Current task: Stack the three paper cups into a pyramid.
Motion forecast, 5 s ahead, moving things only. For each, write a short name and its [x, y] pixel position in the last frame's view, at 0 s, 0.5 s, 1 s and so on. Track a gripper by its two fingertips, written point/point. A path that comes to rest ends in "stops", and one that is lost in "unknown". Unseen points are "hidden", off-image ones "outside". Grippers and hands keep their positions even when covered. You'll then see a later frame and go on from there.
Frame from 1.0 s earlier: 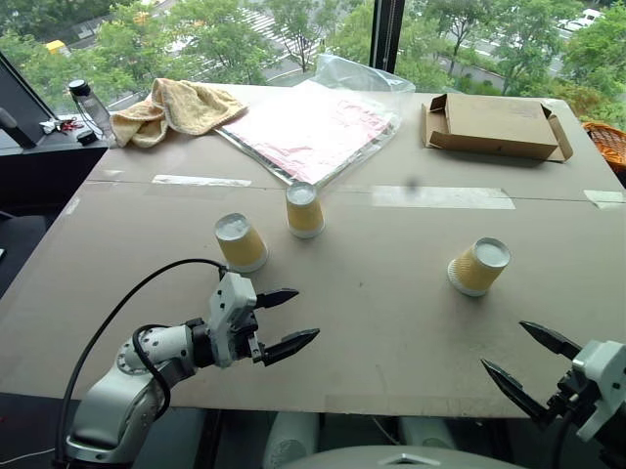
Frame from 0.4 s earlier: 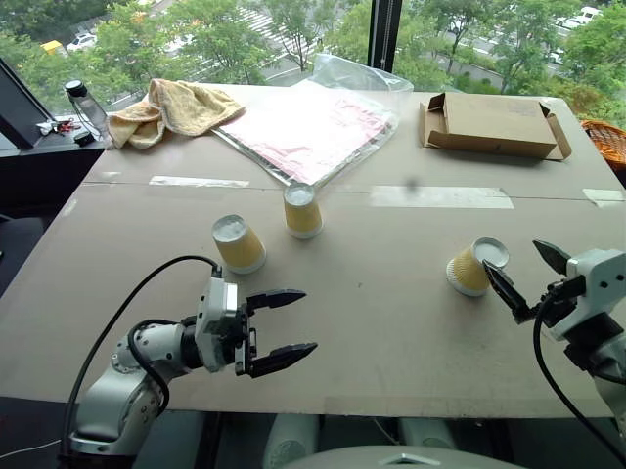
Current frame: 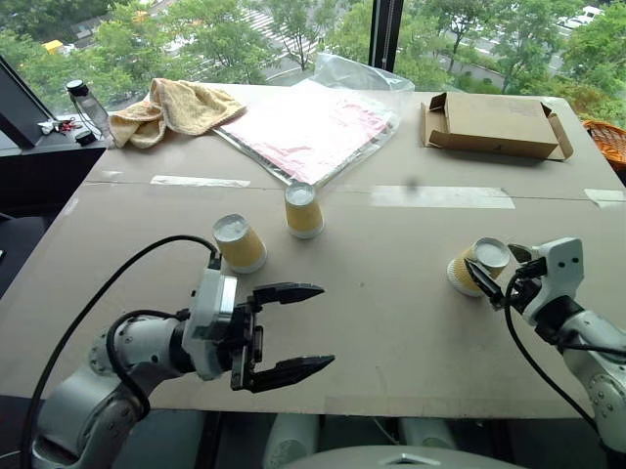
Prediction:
yellow paper cup: [478, 267] [479, 252] [444, 261] [428, 257] [418, 256] [410, 259] stops
yellow paper cup: [241, 244] [241, 244] [241, 244] [241, 244] [241, 244] [241, 244] [241, 244] [241, 244] [277, 249] [339, 258] [362, 260]
left gripper: [325, 290]/[335, 358] [331, 275]/[351, 331] [308, 265]/[324, 308] [306, 274]/[320, 319] [301, 276]/[318, 320] [291, 254]/[314, 291] [196, 191]/[235, 209] [221, 212]/[250, 231] [268, 231]/[291, 247] [333, 241]/[352, 261] [361, 240]/[377, 264]
right gripper: [508, 244]/[464, 258] [502, 235]/[466, 246] [462, 237]/[429, 259] [441, 234]/[414, 257] [432, 232]/[405, 255] [437, 226]/[403, 259] [442, 239]/[414, 293] [444, 254]/[417, 311] [449, 263]/[421, 321] [459, 267]/[426, 323] [468, 268]/[431, 321]

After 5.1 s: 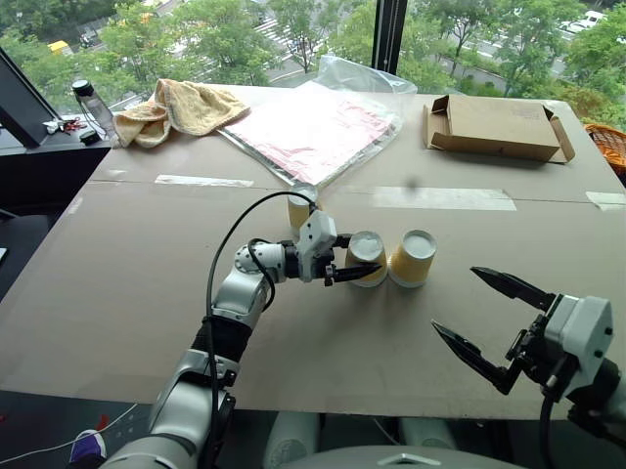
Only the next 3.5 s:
yellow paper cup: [304, 211] [304, 211] [304, 211] [309, 212] [352, 215] [391, 223] [395, 226] [397, 229]
left gripper: [367, 240]/[382, 265] [337, 227]/[354, 260] [278, 197]/[304, 216] [305, 197]/[324, 207] [351, 196]/[367, 214] [394, 200]/[408, 228] [399, 199]/[412, 233] [403, 197]/[416, 237]
right gripper: [469, 268]/[431, 320] [468, 273]/[428, 326] [459, 268]/[424, 321] [466, 277]/[428, 328] [476, 282]/[436, 332] [488, 289]/[445, 337] [489, 285]/[445, 334] [489, 282]/[445, 331]

